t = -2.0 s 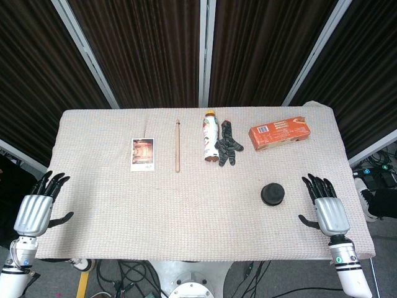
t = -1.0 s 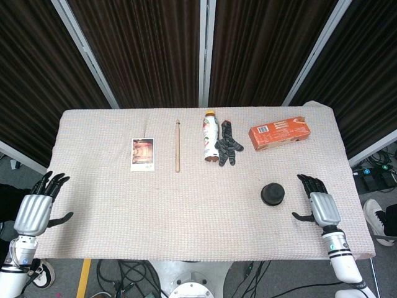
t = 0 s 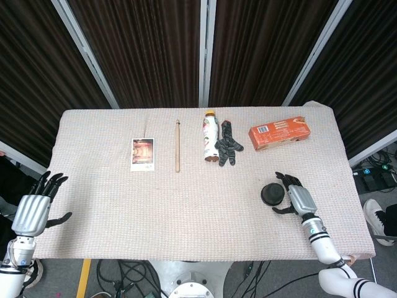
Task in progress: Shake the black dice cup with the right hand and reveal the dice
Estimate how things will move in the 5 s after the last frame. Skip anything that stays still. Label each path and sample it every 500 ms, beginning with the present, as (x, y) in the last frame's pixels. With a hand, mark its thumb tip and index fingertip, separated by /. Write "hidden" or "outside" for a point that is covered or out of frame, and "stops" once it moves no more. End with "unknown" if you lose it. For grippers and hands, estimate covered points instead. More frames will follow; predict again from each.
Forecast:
black dice cup cover: (273, 194) (273, 194) (272, 193) (273, 192) (287, 189) (263, 190) (246, 182) (242, 187) (245, 176) (250, 184) (222, 188)
black dice cup base: (272, 195) (272, 195) (272, 194) (272, 193) (286, 190) (262, 191) (246, 183) (241, 188) (244, 177) (250, 184) (222, 188)
left robot hand: (71, 213)/(68, 177) (71, 213)/(68, 177) (71, 213)/(68, 177) (71, 213)/(67, 177) (71, 214)/(68, 178) (69, 214)/(66, 178) (71, 213)/(67, 177) (70, 213)/(66, 177) (70, 213)/(67, 177) (68, 213)/(63, 176) (65, 212)/(60, 176)
right robot hand: (272, 208)/(275, 172) (271, 206)/(274, 172) (270, 205)/(273, 172) (270, 203)/(273, 173) (284, 201)/(286, 175) (261, 202)/(260, 177) (245, 195)/(242, 168) (242, 200)/(237, 174) (243, 191)/(242, 160) (251, 195)/(247, 171) (224, 200)/(217, 175)

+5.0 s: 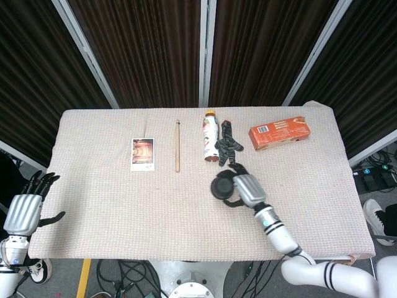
black dice cup cover: (222, 188) (245, 174) (182, 200) (215, 187) (207, 185) (252, 168) (226, 179) (259, 186) (271, 190) (277, 191) (275, 195)
black dice cup base: (222, 188) (244, 174) (182, 201) (215, 187) (207, 186) (251, 169) (225, 180) (258, 186) (270, 191) (276, 192) (274, 196)
left robot hand: (65, 212)/(60, 176) (69, 212)/(65, 176) (63, 212)/(57, 176) (65, 213)/(61, 177) (66, 213)/(61, 177) (71, 213)/(67, 178) (69, 215)/(66, 179) (73, 217)/(70, 181) stops
right robot hand: (224, 200)/(217, 175) (245, 186)/(241, 160) (185, 212)/(175, 188) (218, 199)/(209, 173) (210, 198)/(201, 172) (251, 181)/(247, 154) (227, 192)/(220, 165) (259, 198)/(255, 173) (270, 202)/(268, 177) (276, 203)/(275, 176) (274, 207)/(275, 171)

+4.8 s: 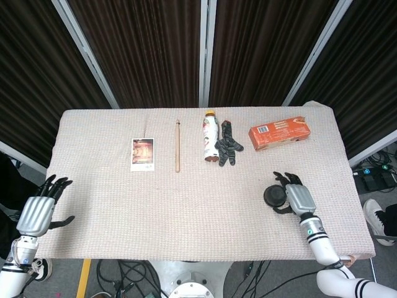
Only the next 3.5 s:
black dice cup cover: (275, 195) (276, 195) (276, 194) (282, 189) (298, 188) stops
right robot hand: (274, 208)/(274, 172) (275, 207)/(276, 169) (277, 207)/(277, 169) (282, 201)/(285, 164) (296, 198)/(303, 162) (302, 198)/(310, 162) (301, 197)/(309, 159) (303, 212)/(307, 173)

